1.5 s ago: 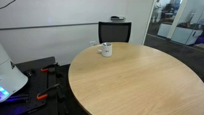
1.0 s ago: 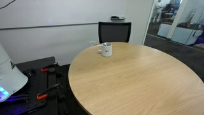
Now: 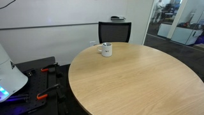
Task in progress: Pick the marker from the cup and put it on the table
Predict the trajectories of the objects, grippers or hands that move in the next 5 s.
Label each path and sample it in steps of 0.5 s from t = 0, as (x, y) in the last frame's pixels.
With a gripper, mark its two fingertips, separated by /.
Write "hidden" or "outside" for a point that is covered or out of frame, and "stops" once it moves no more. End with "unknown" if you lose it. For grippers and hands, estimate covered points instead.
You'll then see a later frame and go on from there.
gripper: outside (102, 8)/(91, 0) (100, 10)/(88, 0) (100, 11)/(89, 1) (101, 12)/(89, 5) (102, 18)/(90, 14) (106, 23)/(95, 21) (106, 23)/(95, 21) (107, 30)/(97, 30) (109, 35)/(100, 37) (109, 37)/(101, 38)

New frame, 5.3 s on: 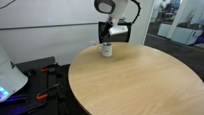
green and white marker: (107, 49) (107, 49) (107, 49) (107, 49) (107, 49) (107, 49) (107, 49) (107, 49) (108, 48) (109, 44) (109, 38)
gripper: (108, 38)/(102, 40) (109, 40)/(103, 41) (109, 41)/(104, 42) (109, 42)/(104, 43) (108, 43)/(104, 44) (108, 45)/(104, 45) (108, 45)/(104, 46) (107, 45)/(105, 46) (107, 45)/(105, 45) (109, 40)/(107, 41) (109, 32)/(107, 32)

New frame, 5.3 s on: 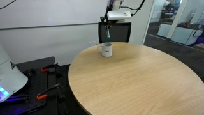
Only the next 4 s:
green and white marker: (108, 34) (108, 41) (105, 54) (102, 63) (101, 68) (101, 69) (101, 69) (102, 69) (101, 69)
gripper: (109, 29)/(106, 29) (110, 35)/(107, 35) (108, 49)/(106, 48) (105, 60)/(103, 59) (106, 64)/(103, 63) (110, 65)/(103, 61) (115, 60)/(105, 55) (116, 51)/(105, 46) (113, 44)/(100, 40)

